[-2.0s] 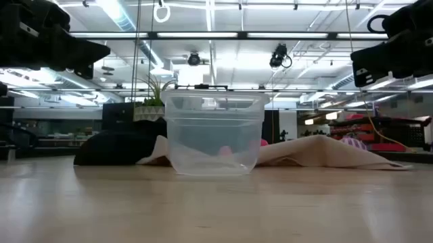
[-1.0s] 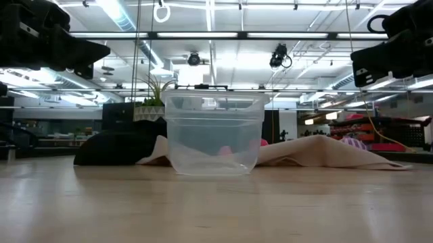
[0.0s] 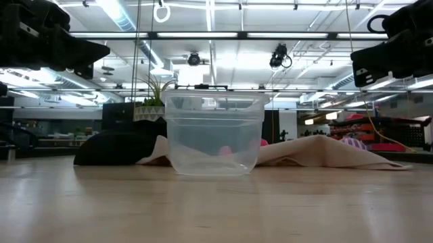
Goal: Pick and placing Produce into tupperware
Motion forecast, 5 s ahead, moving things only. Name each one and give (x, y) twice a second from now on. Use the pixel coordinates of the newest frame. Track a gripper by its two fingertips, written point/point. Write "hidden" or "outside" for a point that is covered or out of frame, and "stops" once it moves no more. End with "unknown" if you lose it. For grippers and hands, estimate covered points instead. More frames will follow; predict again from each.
robot's left gripper: (111, 53)/(109, 52) (111, 49)/(109, 47) (111, 48)/(109, 47) (112, 49)/(111, 48) (116, 54)/(115, 53) (113, 25)/(113, 24) (103, 3)/(102, 1) outside outside outside outside
robot's right gripper: (350, 60)/(349, 60) (350, 60)/(349, 60) (350, 60)/(349, 60) (349, 61)/(348, 61) (349, 61)/(348, 61) (349, 15)/(348, 16) (343, 8)/(342, 9) (339, 22)/(338, 23) (338, 30)/(338, 31) (338, 4)/(338, 6) outside

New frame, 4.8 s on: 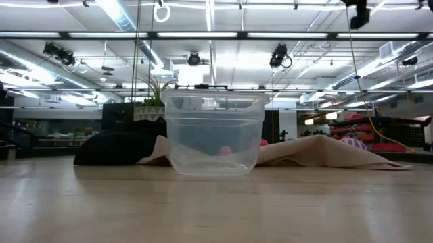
robot's left gripper: outside outside outside (128, 11)/(131, 9) (132, 44)/(132, 44) (124, 57)/(125, 57) (118, 81)/(119, 81) (151, 69)/(152, 68) (148, 72)/(150, 71) stops
robot's right gripper: outside (294, 8)/(295, 10) (288, 25)/(290, 27) (286, 25)/(288, 27) (289, 29)/(291, 31) (287, 29)/(288, 31) (274, 37)/(276, 39) (276, 35)/(277, 37) (278, 32)/(280, 34) stops

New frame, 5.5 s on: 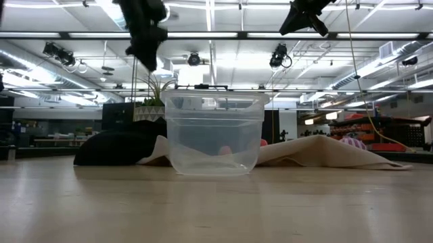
robot's left gripper: (150, 73)/(153, 71) (142, 99)/(151, 96) (139, 100)/(150, 98) (131, 90)/(142, 90) (132, 91)/(139, 92) (132, 118)/(135, 118) (127, 124)/(127, 124) (132, 124)/(134, 124) (138, 123)/(139, 123) (121, 125)/(131, 125) (114, 125)/(134, 125)

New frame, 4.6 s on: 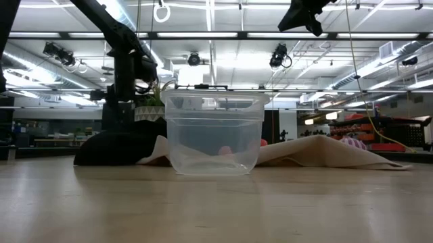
robot's left gripper: (120, 125)/(132, 125) (115, 125)/(136, 125) (123, 133)/(143, 133) (121, 139)/(142, 139) (121, 140)/(142, 141) (122, 140)/(142, 141) (130, 132)/(147, 132) (131, 123)/(145, 123) (130, 123)/(144, 123) (131, 125)/(147, 123) (132, 133)/(150, 131)

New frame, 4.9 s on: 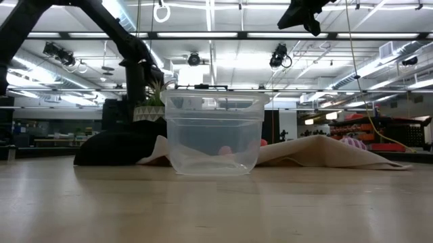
robot's left gripper: (131, 130)/(148, 129) (137, 133)/(152, 131) (151, 132)/(163, 128) (158, 129)/(172, 123) (160, 130)/(173, 124) (156, 138)/(171, 133) (159, 140)/(170, 136) (176, 134)/(177, 133) (177, 126)/(177, 125) (145, 121)/(145, 121) (148, 121)/(150, 120)

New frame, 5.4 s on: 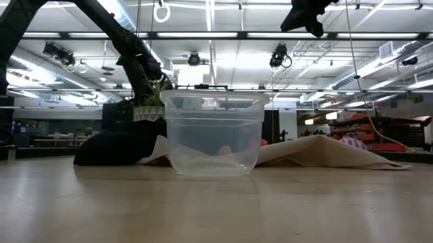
robot's left gripper: (154, 119)/(158, 118) (150, 122)/(162, 116) (154, 121)/(165, 116) (142, 124)/(157, 121) (143, 131)/(163, 128) (146, 135)/(166, 131) (147, 140)/(167, 137) stops

